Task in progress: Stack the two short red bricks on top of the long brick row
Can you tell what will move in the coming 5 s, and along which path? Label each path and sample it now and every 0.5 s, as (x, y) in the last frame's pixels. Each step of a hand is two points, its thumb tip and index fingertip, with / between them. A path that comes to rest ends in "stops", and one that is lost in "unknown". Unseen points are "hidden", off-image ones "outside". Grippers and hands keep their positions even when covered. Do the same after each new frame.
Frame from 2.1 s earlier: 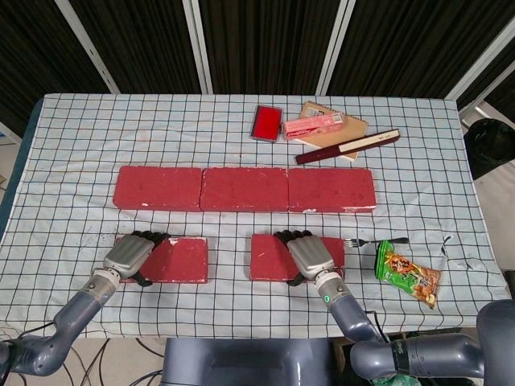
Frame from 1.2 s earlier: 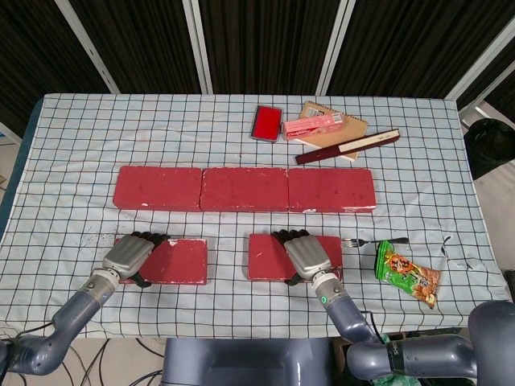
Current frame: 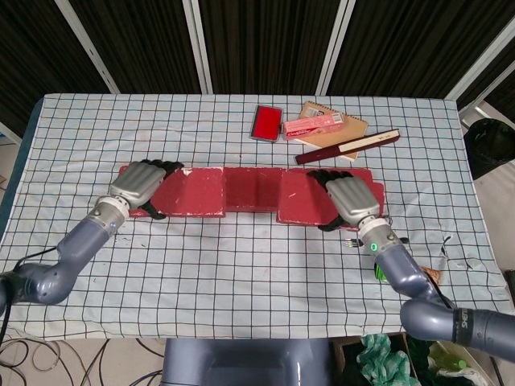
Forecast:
short red brick: (176, 192) (183, 177) (186, 177) (189, 180) (191, 182) (193, 182) (194, 182) stops
short red brick: (331, 202) (321, 178) (301, 178) (287, 180) (285, 179) (287, 180) (288, 182) stops
left robot hand: (164, 217)/(183, 166) (172, 200)/(189, 153) (176, 199)/(192, 152) (179, 202)/(195, 156) (181, 203)/(198, 158) (184, 202)/(201, 157) (185, 202)/(202, 158) stops
right robot hand: (319, 228)/(307, 174) (310, 201)/(297, 152) (291, 200)/(277, 153) (278, 202)/(263, 155) (276, 201)/(262, 154) (278, 201)/(264, 155) (278, 203)/(264, 158) stops

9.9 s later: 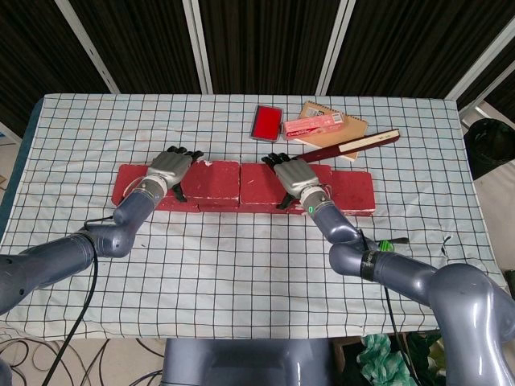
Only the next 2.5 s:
right robot hand: (277, 207)/(262, 158) (277, 204)/(261, 156) (276, 202)/(260, 154) (276, 201)/(262, 153) (274, 203)/(260, 153) (303, 189)/(293, 132)

